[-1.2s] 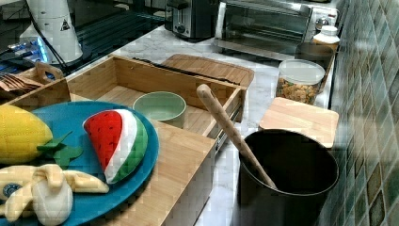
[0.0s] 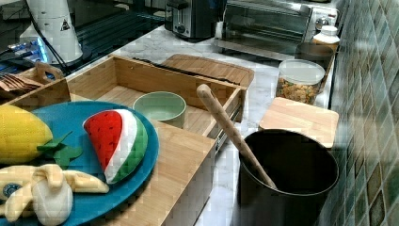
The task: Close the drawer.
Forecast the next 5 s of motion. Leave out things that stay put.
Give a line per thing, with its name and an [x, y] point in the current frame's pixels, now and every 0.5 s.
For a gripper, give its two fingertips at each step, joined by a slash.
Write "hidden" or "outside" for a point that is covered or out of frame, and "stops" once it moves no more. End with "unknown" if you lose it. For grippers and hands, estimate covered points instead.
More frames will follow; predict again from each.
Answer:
wooden drawer with black handle: [156, 102] [156, 102] [156, 102] [156, 102] [150, 107] [143, 113] [131, 122] [114, 137] [97, 151] stops
light green bowl: [160, 111] [160, 111] [160, 111] [160, 111] [154, 115] [147, 121] [143, 124] hidden hidden hidden hidden
robot gripper: outside outside outside [204, 65]/[206, 64] [195, 73]/[197, 72] [183, 83]/[186, 82] [170, 94]/[173, 93] [156, 107]/[160, 105] [142, 119]/[146, 117] stops

